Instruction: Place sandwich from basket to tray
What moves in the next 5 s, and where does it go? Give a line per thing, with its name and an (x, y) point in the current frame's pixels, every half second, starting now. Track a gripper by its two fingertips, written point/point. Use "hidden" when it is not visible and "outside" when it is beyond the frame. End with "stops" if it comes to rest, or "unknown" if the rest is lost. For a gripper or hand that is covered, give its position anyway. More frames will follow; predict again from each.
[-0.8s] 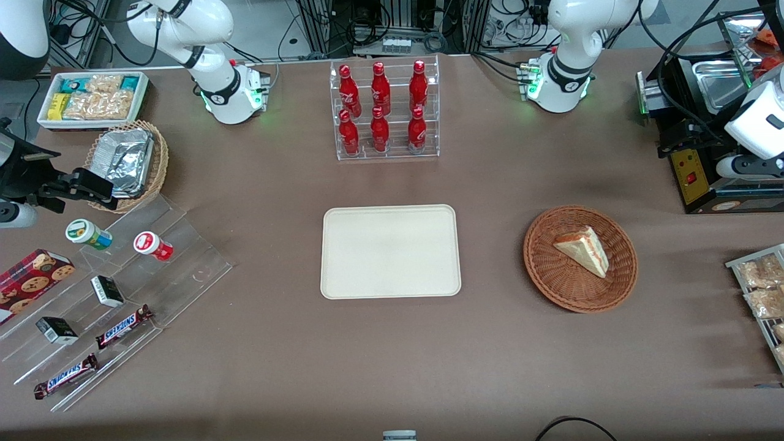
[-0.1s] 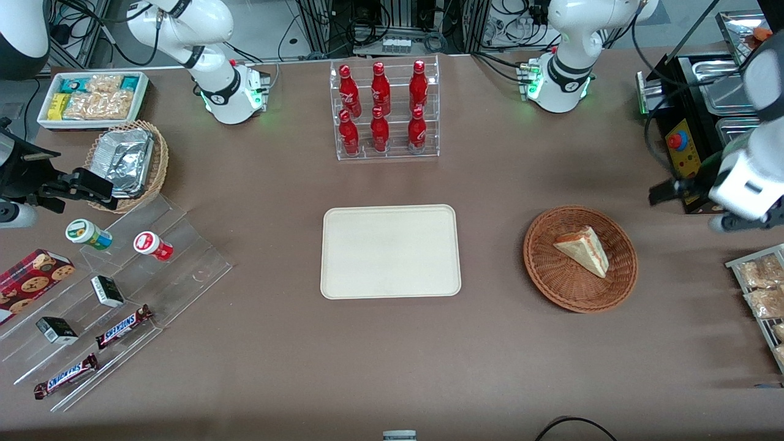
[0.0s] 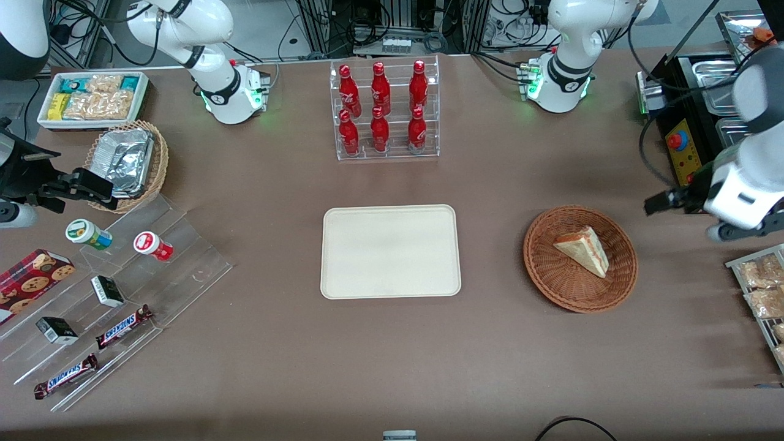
triangular sandwich: (584, 250) (584, 250) (584, 250) (584, 251) (584, 252) (586, 252) (570, 248) (516, 235) (463, 222) (428, 230) (399, 246)
gripper: (648, 212)/(689, 201) (619, 246)/(640, 221) (589, 251)/(604, 223) (581, 251)/(595, 224) (578, 251)/(591, 226) (582, 245)/(586, 238) (595, 233)/(597, 229) (573, 209)/(577, 205) (464, 181)/(469, 179) (407, 208)/(412, 207) (391, 224)/(396, 223)

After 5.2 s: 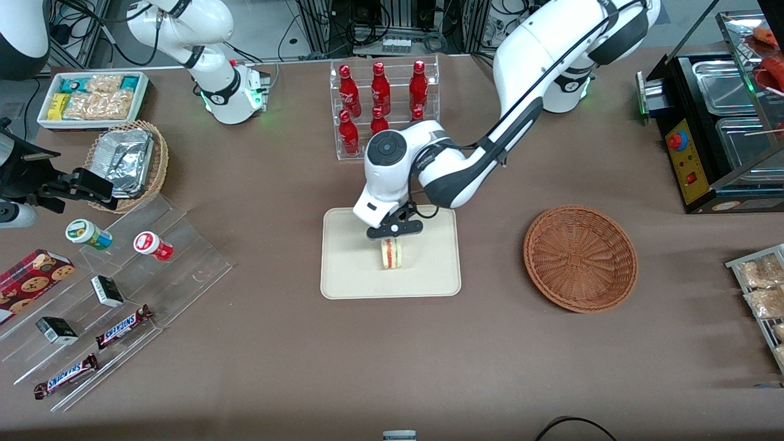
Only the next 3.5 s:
gripper: (387, 226)/(392, 225) (385, 231)/(393, 230) (373, 239)/(405, 231) (439, 216)/(476, 197) (532, 195)/(575, 177) (602, 179)/(648, 167) (659, 165)/(706, 159) (662, 152)/(709, 148)

